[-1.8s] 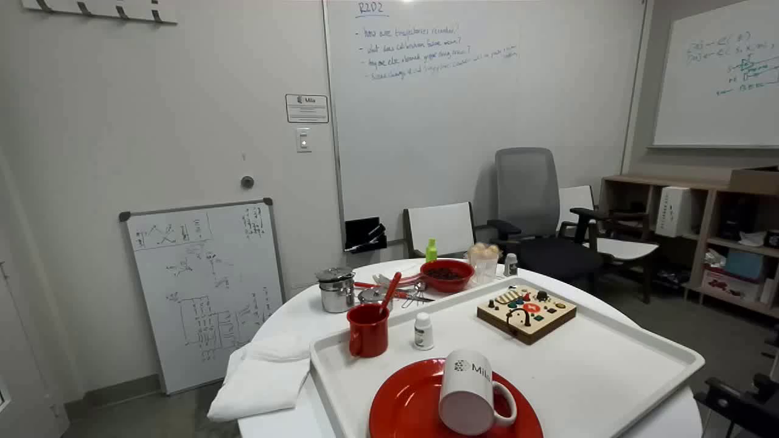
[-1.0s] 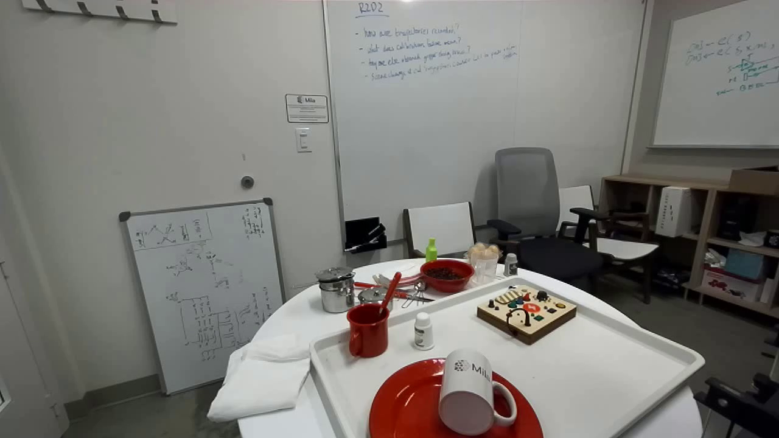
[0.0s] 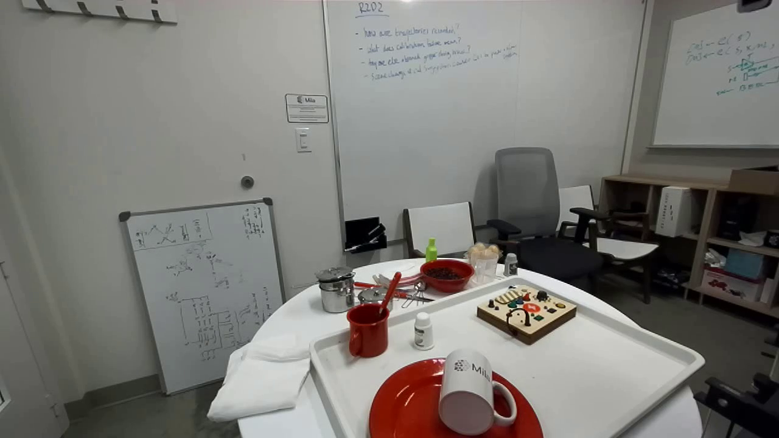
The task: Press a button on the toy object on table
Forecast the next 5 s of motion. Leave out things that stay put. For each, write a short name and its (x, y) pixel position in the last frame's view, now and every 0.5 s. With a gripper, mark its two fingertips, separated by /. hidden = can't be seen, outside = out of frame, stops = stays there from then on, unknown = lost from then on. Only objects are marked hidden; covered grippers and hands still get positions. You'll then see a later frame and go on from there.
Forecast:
gripper: (759, 9)/(752, 10) (693, 75)/(683, 82) (683, 117)/(677, 122) (682, 117)/(677, 122) (647, 135)/(646, 136) (612, 175)/(609, 176) (610, 218)/(608, 219) (612, 226)/(610, 227) (600, 242)/(598, 243) (580, 271)/(578, 272) (571, 281)/(569, 282)

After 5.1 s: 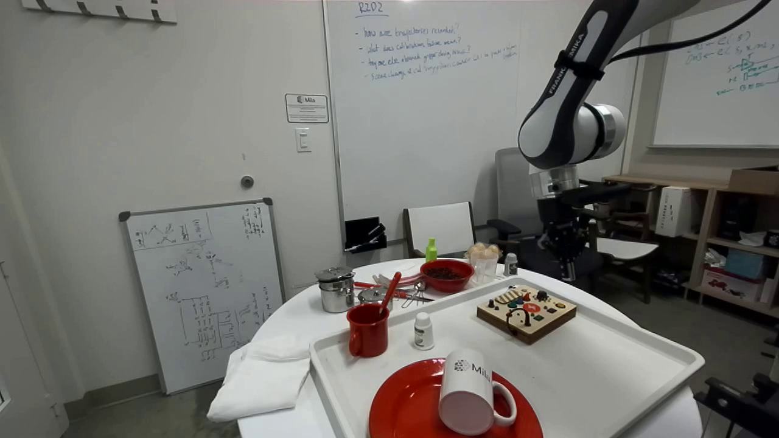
gripper: (571, 280)/(569, 281) (565, 283)/(562, 284) (553, 305)/(551, 306) (550, 313)/(549, 314) (552, 312)/(550, 313) (545, 310)/(543, 311) (543, 315)/(541, 315) stops

